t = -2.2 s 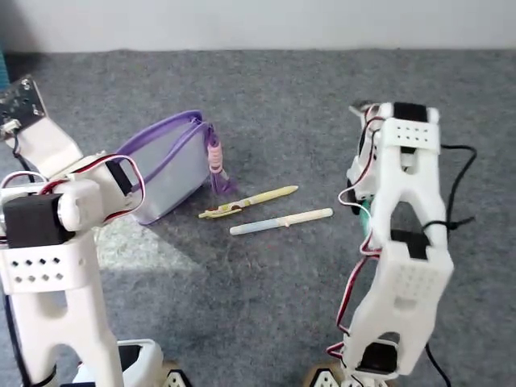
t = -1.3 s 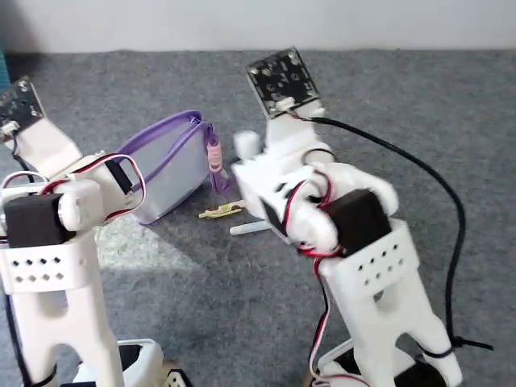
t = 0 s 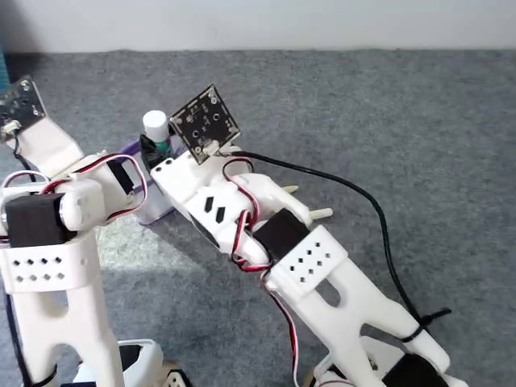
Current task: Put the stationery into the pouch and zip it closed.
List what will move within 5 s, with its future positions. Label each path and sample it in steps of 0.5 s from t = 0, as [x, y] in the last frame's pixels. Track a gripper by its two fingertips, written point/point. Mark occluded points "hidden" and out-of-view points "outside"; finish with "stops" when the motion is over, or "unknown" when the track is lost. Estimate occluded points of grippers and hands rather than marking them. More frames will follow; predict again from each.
pastel blue and cream pen: [281, 222] [281, 222] [281, 222] [285, 224] [289, 227] [289, 210] [290, 193] [226, 128] [155, 95] hidden hidden
right gripper: [142, 135]/[170, 126] [261, 178]/[302, 169] [288, 204]/[315, 206] [296, 208]/[325, 214] [307, 210]/[342, 216] [300, 174]/[323, 176] [292, 139]/[305, 135] [215, 83]/[238, 78] [132, 56]/[154, 48] [205, 54]/[239, 48] [268, 126]/[300, 129]

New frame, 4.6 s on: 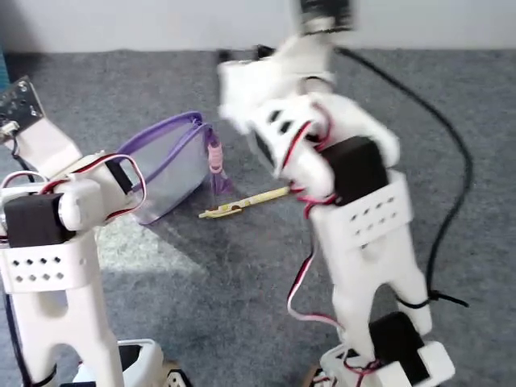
yellow patterned pen: [248, 202] [248, 202] [257, 203] [266, 204] [271, 194] [242, 133] [150, 77] [131, 87] [157, 127] [172, 151] [172, 151]
right gripper: [223, 52]/[260, 47] [280, 145]/[310, 149] [280, 155]/[304, 157] [280, 165]/[298, 164] [276, 157]/[290, 155] [238, 86]/[255, 79] [131, 46]/[152, 30] [108, 61]/[124, 47] [165, 86]/[178, 76] [202, 108]/[213, 102] [191, 118]/[203, 111]

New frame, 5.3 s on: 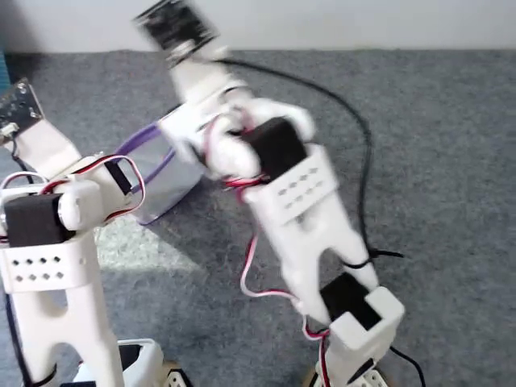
purple-trimmed mesh zipper pouch: [164, 165] [164, 165] [164, 165] [164, 165] [164, 165] [164, 165] [196, 170] [249, 178] [292, 183] [285, 186] [248, 211]
left gripper: [135, 179]/[140, 184] [135, 179]/[140, 184] [135, 179]/[140, 184] [136, 179]/[140, 184] [136, 178]/[141, 182] [137, 176]/[142, 181] [170, 169]/[184, 175] [226, 156]/[254, 167] [269, 144]/[314, 160] [256, 144]/[318, 174] [215, 197]/[280, 235]
right gripper: [167, 118]/[179, 108] [182, 136]/[195, 126] [197, 155]/[212, 145] [209, 168]/[224, 159] [207, 161]/[222, 153] [205, 155]/[219, 147] [230, 168]/[247, 162] [274, 195]/[295, 190] [310, 215]/[333, 211] [309, 207]/[332, 203] [305, 186]/[327, 182]

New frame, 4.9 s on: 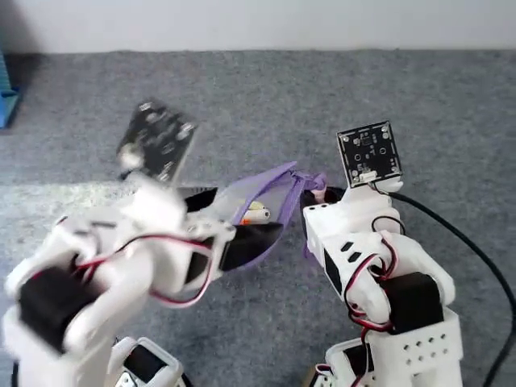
purple-trimmed mesh zipper pouch: [250, 214] [240, 200] [238, 181] [332, 185] [344, 178] [339, 169] [326, 178] [324, 180] [324, 178] [325, 172] [321, 174]
green and white glue stick: hidden [229, 205] hidden [289, 202] [301, 199] [308, 196] hidden hidden hidden hidden hidden
pastel blue and cream pen: [246, 216] [244, 208] hidden [300, 190] [313, 185] [317, 182] [315, 193] [311, 199] [311, 199] hidden hidden
orange marker: [238, 223] [233, 220] hidden hidden hidden hidden hidden [333, 206] [333, 206] hidden hidden
left gripper: [218, 188]/[284, 226] [204, 234]/[264, 270] [183, 168]/[243, 185] [251, 111]/[293, 123] [241, 171]/[292, 199] [283, 196]/[341, 244] [297, 180]/[347, 221] [304, 190]/[350, 235] [301, 189]/[342, 225] [301, 188]/[332, 210] [297, 190]/[324, 208]
right gripper: [306, 192]/[328, 188] [303, 162]/[324, 159] [304, 190]/[326, 185] [316, 214]/[339, 209] [353, 197]/[376, 192] [358, 191]/[380, 186] [344, 195]/[362, 187] [343, 197]/[362, 189] [343, 201]/[363, 193] [343, 202]/[364, 195] [335, 208]/[357, 200]

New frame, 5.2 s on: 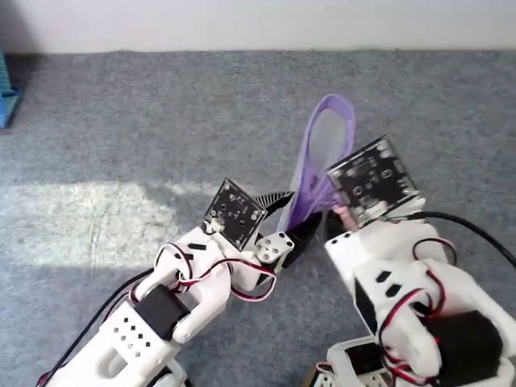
purple-trimmed mesh zipper pouch: [318, 177] [315, 177] [319, 174] [338, 158] [339, 155] [319, 165] [302, 179] [289, 198] [275, 218] [259, 240] [251, 251]
pastel blue and cream pen: hidden hidden hidden [337, 141] [328, 144] [312, 148] [303, 151] hidden hidden hidden hidden
orange marker: hidden hidden hidden [339, 156] [331, 159] [318, 163] [310, 165] hidden hidden hidden [264, 252]
left gripper: [295, 192]/[322, 211] [291, 198]/[313, 214] [291, 194]/[303, 198] [291, 197]/[298, 200] [285, 189]/[301, 198] [275, 170]/[311, 190] [269, 163]/[314, 186] [270, 173]/[304, 188] [270, 184]/[295, 191] [267, 194]/[283, 200] [262, 205]/[273, 211]
right gripper: [331, 211]/[352, 203] [321, 220]/[341, 211] [335, 179]/[356, 171] [372, 124]/[390, 119] [371, 116]/[387, 111] [342, 135]/[357, 128] [324, 146]/[340, 137] [325, 146]/[340, 136] [326, 145]/[341, 135] [333, 152]/[347, 143] [337, 163]/[350, 154]

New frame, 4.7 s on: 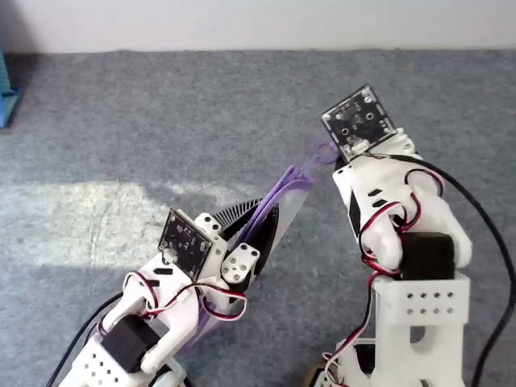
purple-trimmed mesh zipper pouch: [252, 250] [250, 252] [270, 222] [247, 220] [235, 224] [233, 229] [228, 231] [222, 232] [216, 233] [231, 226] [260, 214]
green and white glue stick: hidden hidden [274, 254] [264, 253] [257, 258] [253, 261] [246, 261] [236, 262] [227, 262] [229, 256] [240, 246]
pastel blue and cream pen: hidden hidden [286, 214] [261, 229] [241, 246] [233, 256] hidden hidden hidden hidden [269, 235]
yellow patterned pen: hidden hidden [290, 221] [266, 226] [241, 241] [229, 256] [225, 257] [221, 251] [217, 246] [225, 236] [241, 221]
orange marker: hidden [264, 252] [284, 236] [276, 249] hidden hidden hidden hidden [234, 242] [243, 245] [257, 250]
left gripper: [265, 198]/[278, 205] [260, 209]/[270, 215] [254, 200]/[277, 214] [217, 180]/[247, 192] [191, 176]/[229, 197] [194, 188]/[236, 212] [199, 200]/[235, 218] [195, 209]/[221, 220] [191, 217]/[206, 222] [162, 218]/[192, 220] [115, 213]/[179, 215]
right gripper: [338, 157]/[352, 148] [336, 167]/[349, 158] [329, 129]/[343, 121] [283, 157]/[296, 147] [247, 173]/[263, 157] [239, 171]/[257, 153] [251, 161]/[268, 145] [267, 149]/[282, 136] [284, 136]/[297, 126] [313, 156]/[332, 148] [350, 197]/[381, 189]

